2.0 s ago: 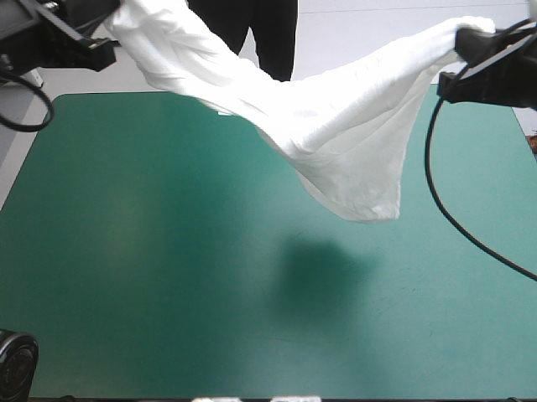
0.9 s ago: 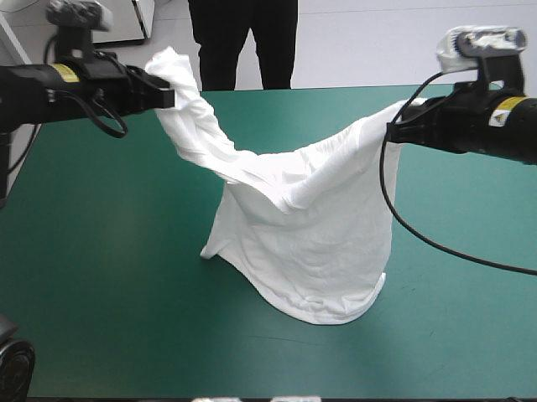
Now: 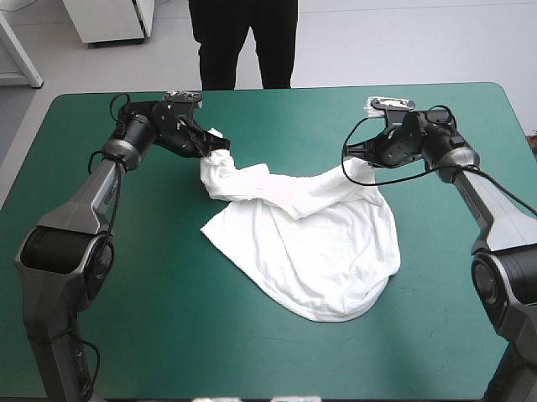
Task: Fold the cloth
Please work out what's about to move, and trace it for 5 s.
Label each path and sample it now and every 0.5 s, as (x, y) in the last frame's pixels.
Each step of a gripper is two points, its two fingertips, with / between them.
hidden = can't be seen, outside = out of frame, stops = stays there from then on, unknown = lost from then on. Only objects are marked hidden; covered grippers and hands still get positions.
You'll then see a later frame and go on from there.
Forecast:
white T-shirt: (306, 233) (306, 233) (306, 233) (306, 233) (306, 233) (306, 233) (306, 233) (306, 233) (306, 233) (306, 232) (307, 220)
left gripper: (211, 153)/(215, 150) (204, 160)/(222, 150) (196, 137)/(212, 126) (184, 137)/(201, 124) (205, 216)/(221, 205) (211, 236)/(220, 223) (211, 234)/(214, 231) (211, 234)/(215, 231) (211, 234)/(215, 231) (211, 234)/(214, 230) (205, 205)/(208, 202)
right gripper: (370, 165)/(368, 162) (377, 174)/(362, 166) (389, 167)/(373, 159) (415, 177)/(404, 161) (430, 206)/(424, 183) (430, 206)/(424, 183) (422, 215)/(416, 192) (383, 266)/(376, 249) (378, 280)/(372, 265) (381, 279)/(378, 276) (393, 252)/(391, 248)

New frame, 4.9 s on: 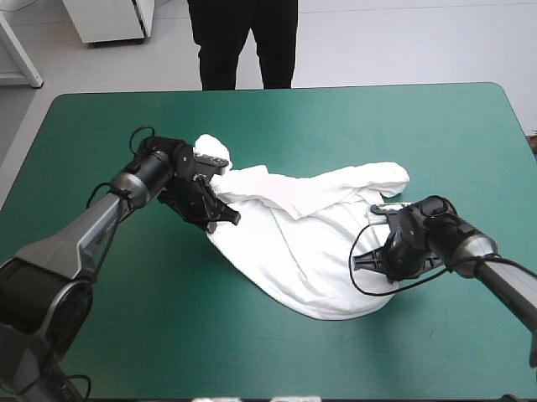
white T-shirt: (306, 231) (310, 193) (307, 136) (319, 137) (308, 149) (298, 106) (300, 103) (309, 135) (309, 160) (305, 191) (303, 225)
left gripper: (209, 231)/(212, 228) (195, 140)/(198, 136) (139, 28)/(139, 21) outside outside outside (229, 59)/(233, 56) (231, 127)/(234, 125) (217, 175)/(220, 172) (197, 242)/(199, 239) (182, 301)/(184, 297)
right gripper: (391, 281)/(388, 277) (398, 180)/(398, 175) (461, 66)/(461, 59) outside (496, 7)/(493, 1) outside (390, 79)/(389, 75) (383, 162)/(382, 158) (392, 216)/(390, 213) (400, 258)/(398, 254) (407, 299)/(405, 295)

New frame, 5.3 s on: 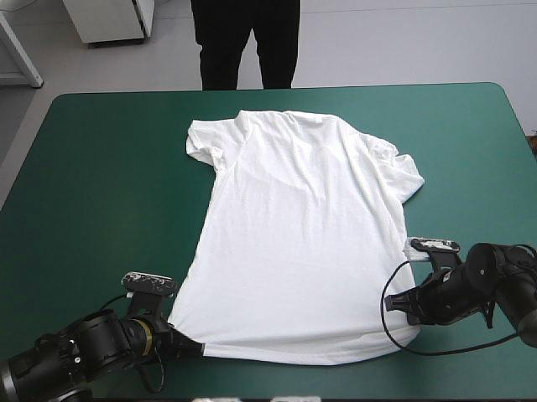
left gripper: (174, 331)/(176, 327) (175, 307)/(173, 291) (177, 282)/(170, 255) (186, 226)/(188, 203) (204, 202)/(211, 184) (212, 203)/(218, 193) (212, 208)/(216, 205) (212, 208)/(216, 205) (212, 208)/(216, 205) (210, 201)/(213, 198) (196, 182)/(200, 180)
right gripper: (410, 321)/(409, 317) (420, 290)/(418, 270) (430, 260)/(428, 225) (430, 257)/(429, 220) (430, 255)/(429, 219) (429, 249)/(425, 218) (420, 236)/(415, 214) (401, 217)/(395, 203) (402, 226)/(399, 219) (402, 225)/(401, 222) (401, 188)/(400, 185)

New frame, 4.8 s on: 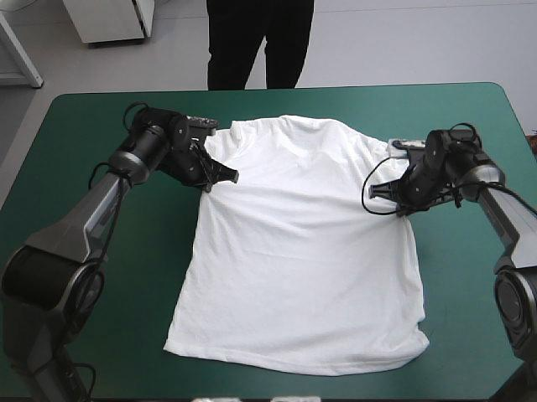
white T-shirt: (303, 246) (305, 233) (295, 176) (293, 162) (292, 163) (293, 162) (294, 161) (288, 194) (283, 222) (282, 234) (282, 234)
left gripper: (206, 191)/(209, 188) (184, 171)/(188, 168) (155, 116)/(157, 111) (151, 89)/(154, 84) (168, 98)/(171, 94) (187, 116)/(190, 113) (206, 134)/(209, 131) (190, 210)/(192, 207) (176, 273)/(178, 269) (171, 292)/(174, 286) (163, 261)/(168, 249)
right gripper: (400, 215)/(399, 212) (403, 153)/(401, 150) (425, 111)/(425, 106) (422, 96)/(422, 91) (406, 104)/(405, 100) (393, 123)/(391, 119) (380, 141)/(378, 138) (380, 217)/(378, 214) (379, 278)/(378, 274) (379, 292)/(377, 287) (389, 269)/(384, 257)

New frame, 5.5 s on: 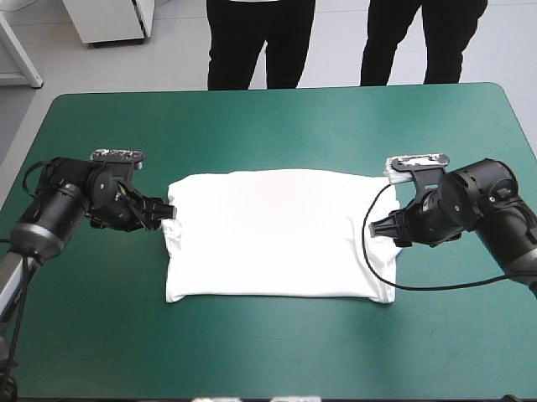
left gripper: (154, 229)/(161, 210) (162, 227)/(169, 214) (171, 226)/(177, 218) (176, 221)/(180, 218) (170, 207)/(173, 204) (211, 204)/(214, 201) (225, 218)/(233, 215) (218, 214)/(235, 207) (174, 222)/(188, 209) (161, 232)/(173, 218) (157, 234)/(169, 220)
right gripper: (399, 246)/(392, 226) (402, 246)/(394, 225) (405, 245)/(396, 225) (406, 245)/(398, 224) (406, 245)/(398, 224) (407, 245)/(398, 224) (410, 231)/(401, 209) (413, 229)/(404, 208) (420, 224)/(413, 207) (413, 228)/(398, 223) (407, 231)/(397, 229)

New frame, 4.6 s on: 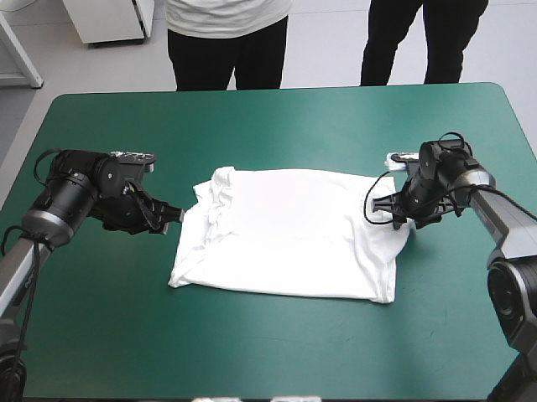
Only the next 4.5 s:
left gripper: (158, 234)/(169, 219) (157, 234)/(169, 220) (159, 234)/(171, 220) (161, 234)/(173, 220) (162, 234)/(174, 219) (164, 234)/(176, 220) (167, 234)/(179, 220) (173, 265)/(180, 247) (181, 281)/(187, 264) (190, 283)/(195, 268)
right gripper: (411, 229)/(395, 226) (406, 232)/(397, 229) (382, 227)/(375, 224) (357, 222)/(353, 219) (342, 228)/(339, 224) (345, 227)/(338, 224) (356, 216)/(344, 212) (383, 247)/(374, 234) (393, 258)/(384, 244) (397, 257)/(388, 244)

